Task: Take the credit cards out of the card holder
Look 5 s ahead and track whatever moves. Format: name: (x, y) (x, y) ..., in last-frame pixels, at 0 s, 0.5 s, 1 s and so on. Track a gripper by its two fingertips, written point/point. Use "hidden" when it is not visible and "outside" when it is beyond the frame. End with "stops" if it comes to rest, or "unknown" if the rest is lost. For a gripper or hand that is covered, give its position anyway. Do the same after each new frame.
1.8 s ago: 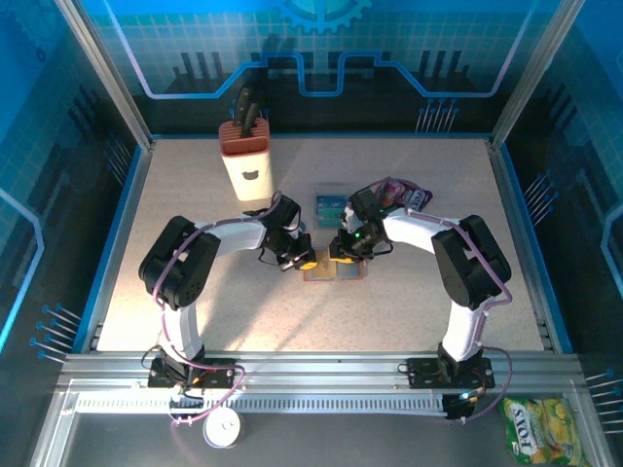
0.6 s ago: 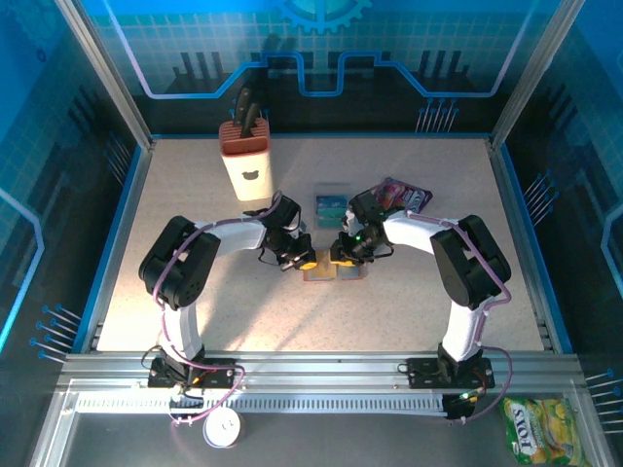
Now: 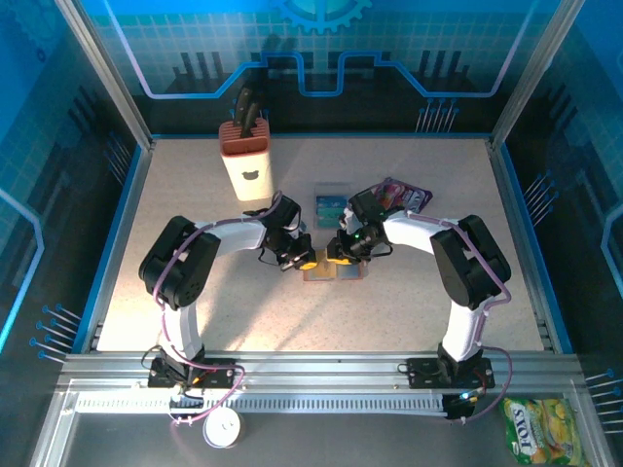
gold credit card: (322, 264) (322, 264) (324, 262) (324, 262) (332, 259) (338, 259) (339, 259) (335, 260) (335, 246) (335, 233) (335, 220)
robot's left gripper: (314, 265)/(315, 265) (314, 265)/(315, 265) (314, 265)/(315, 265) (314, 265)/(315, 265) (314, 265)/(314, 265) (312, 265)/(313, 265) (311, 265)/(311, 264) (308, 264)/(309, 264) (307, 264)/(309, 263) (303, 259)/(305, 258) (301, 258)/(304, 257)
robot's right gripper: (329, 259)/(335, 261) (331, 262)/(338, 264) (331, 261)/(334, 262) (332, 260)/(334, 261) (339, 257)/(340, 257) (345, 257)/(346, 257) (344, 257)/(344, 257) (340, 258)/(341, 258) (338, 244)/(338, 244) (342, 239)/(342, 239) (334, 200)/(334, 199)

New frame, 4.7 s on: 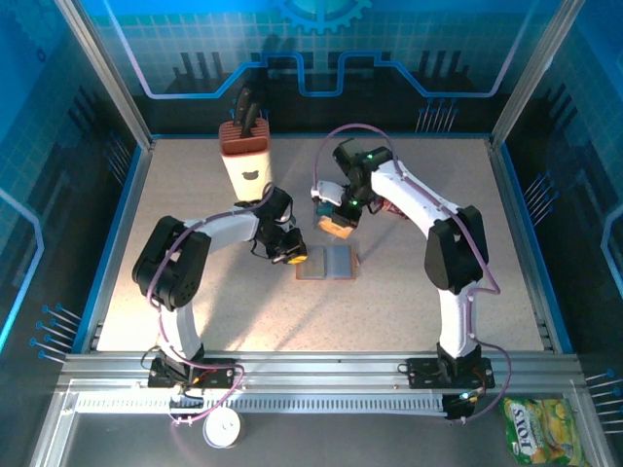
gold credit card: (335, 227) (334, 215) (334, 203) (333, 191) stops
robot's right gripper: (337, 224)/(337, 223) (334, 182)/(335, 182) (337, 181)/(337, 181) (337, 182)/(338, 177) (338, 184)/(341, 179) (330, 191)/(334, 187) (328, 212)/(329, 212) (318, 243)/(321, 243) (314, 254)/(321, 255) (313, 259)/(321, 260) (312, 262)/(320, 263)

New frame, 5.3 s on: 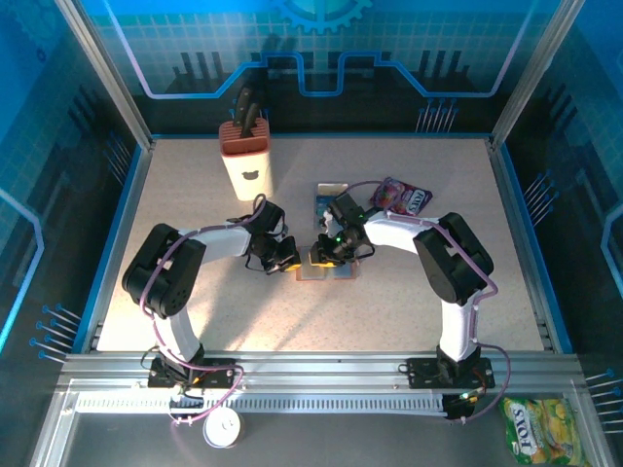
robot's left gripper: (298, 266)/(298, 266) (298, 266)/(298, 266) (297, 266)/(297, 266) (300, 260)/(303, 258) (306, 259)/(310, 256) (310, 262)/(314, 259) (318, 254)/(321, 252) (334, 253)/(337, 250) (344, 255)/(352, 250) (341, 256)/(348, 251) (338, 258)/(346, 253)
robot's right gripper: (313, 263)/(320, 265) (319, 263)/(326, 264) (321, 263)/(327, 265) (322, 263)/(327, 265) (322, 263)/(328, 265) (323, 263)/(328, 265) (324, 255)/(330, 257) (342, 250)/(348, 253) (357, 252)/(363, 255) stops

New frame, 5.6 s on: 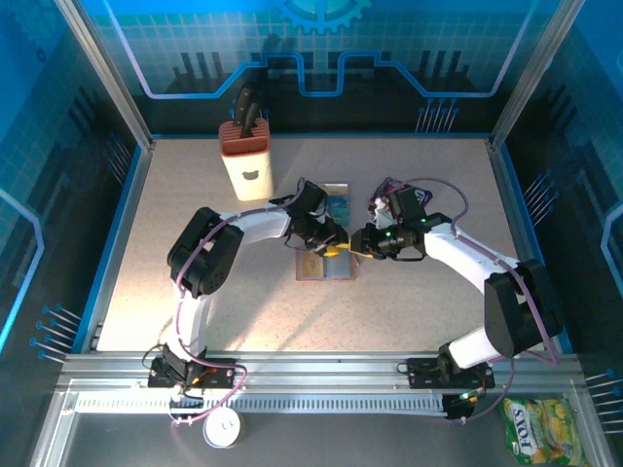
robot's left gripper: (339, 251)/(347, 246) (324, 240)/(331, 235) (303, 250)/(309, 246) (299, 255)/(302, 253) (300, 254)/(303, 252) (300, 258)/(302, 257) (300, 263)/(300, 263) stops
robot's right gripper: (350, 248)/(357, 251) (339, 254)/(346, 256) (322, 255)/(328, 257) (318, 255)/(325, 257) (322, 266)/(329, 268) (321, 265)/(328, 267) (319, 261)/(326, 263) (315, 259)/(321, 261) stops

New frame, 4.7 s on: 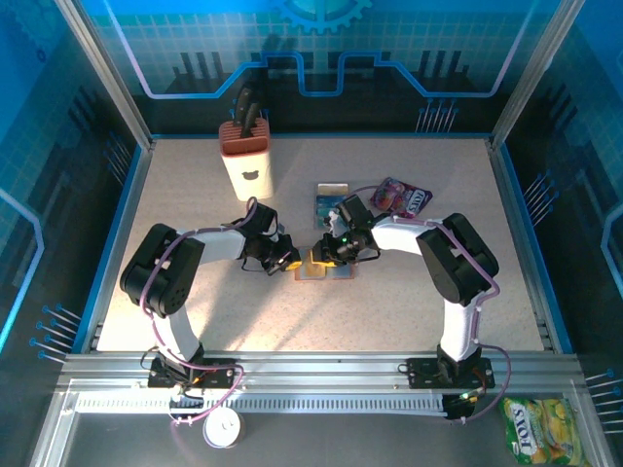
gold credit card: (314, 264) (314, 264) (314, 264) (314, 264) (314, 264) (315, 263) (315, 262) (323, 261) (334, 253) (341, 233) (341, 204)
robot's right gripper: (313, 261)/(319, 263) (313, 254)/(319, 255) (323, 252)/(330, 254) (323, 256)/(329, 258) (323, 260)/(329, 262) (320, 262)/(325, 264) (322, 263)/(324, 264) (327, 262)/(328, 263) (340, 259)/(340, 259) (347, 232)/(347, 231) (347, 206)/(347, 205)

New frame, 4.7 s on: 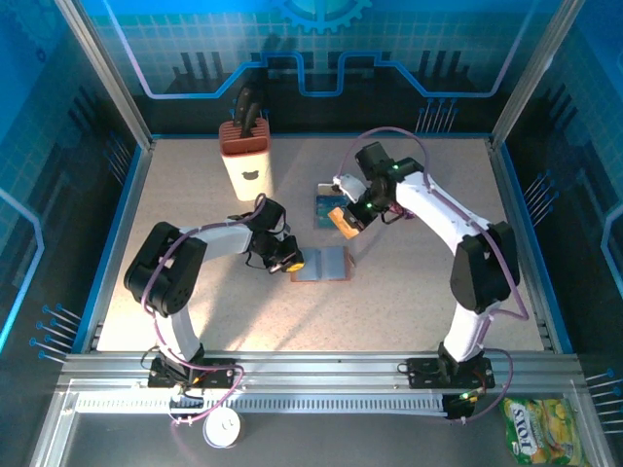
gold credit card: (344, 222) (339, 192) (342, 186) (337, 186) (332, 189) stops
robot's left gripper: (300, 266)/(301, 266) (295, 265)/(297, 264) (291, 266)/(294, 265) (290, 269)/(292, 268) (288, 266)/(291, 265) (267, 246)/(277, 240) (225, 238)/(254, 224) (192, 232)/(224, 220) (193, 221)/(225, 215) (201, 222)/(233, 220) (204, 216)/(236, 216)
robot's right gripper: (349, 223)/(349, 223) (344, 191)/(344, 190) (346, 184)/(346, 184) (342, 183)/(342, 183) (344, 182)/(345, 177) (353, 192)/(362, 177) (378, 202)/(407, 183) (402, 217)/(434, 210) stops

